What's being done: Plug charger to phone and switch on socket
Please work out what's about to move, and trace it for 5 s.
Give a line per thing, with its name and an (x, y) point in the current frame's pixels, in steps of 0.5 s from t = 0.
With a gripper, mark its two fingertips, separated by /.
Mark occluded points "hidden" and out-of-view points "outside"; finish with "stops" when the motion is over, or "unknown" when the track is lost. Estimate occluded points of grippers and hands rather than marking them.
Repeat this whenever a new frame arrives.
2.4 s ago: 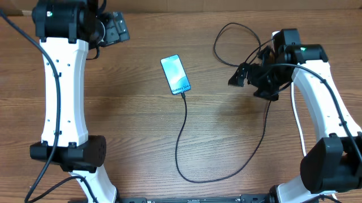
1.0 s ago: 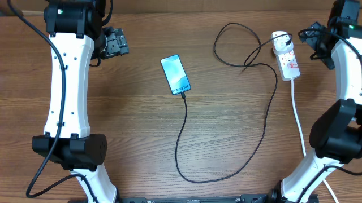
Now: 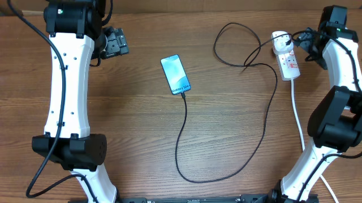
robot's right gripper: (303, 43)/(324, 60) (298, 49)/(320, 63) (296, 48)/(318, 62) (301, 51)/(322, 66) (298, 53)/(318, 68) (294, 52)/(313, 68) stops

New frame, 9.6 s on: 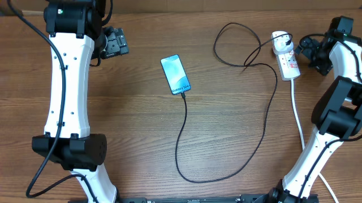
robot's right gripper: (298, 51)/(317, 67) (294, 51)/(313, 66) (293, 53)/(312, 67) (294, 54)/(313, 69) (294, 54)/(312, 69) (292, 54)/(310, 69) (290, 55)/(308, 70) (311, 29)/(334, 47) (319, 50)/(345, 74) (299, 82)/(327, 104) (281, 102)/(308, 123)

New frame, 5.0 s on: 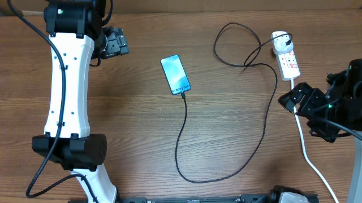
robot's right gripper: (281, 102)/(308, 123) (280, 101)/(307, 122) (276, 95)/(305, 108) (267, 111)/(298, 114) (263, 114)/(294, 112) (261, 116)/(291, 112) (260, 113)/(290, 108) (259, 114)/(289, 108) (260, 112)/(291, 106) (257, 113)/(287, 106) (253, 116)/(282, 111)

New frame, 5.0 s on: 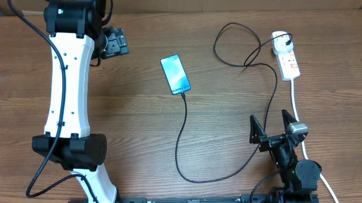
robot's right gripper: (253, 116)/(282, 111) (259, 114)/(289, 111) (262, 113)/(293, 112) stops

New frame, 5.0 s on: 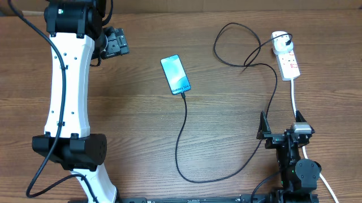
robot's left gripper: (88, 61)/(120, 51) (87, 66)/(120, 57) (79, 71)/(114, 59) (83, 114)/(116, 102) (86, 121)/(118, 111) (88, 128)/(118, 120) (95, 118)/(126, 117) (97, 117)/(128, 119) (90, 117)/(123, 118) (91, 114)/(123, 116) (86, 116)/(116, 113)

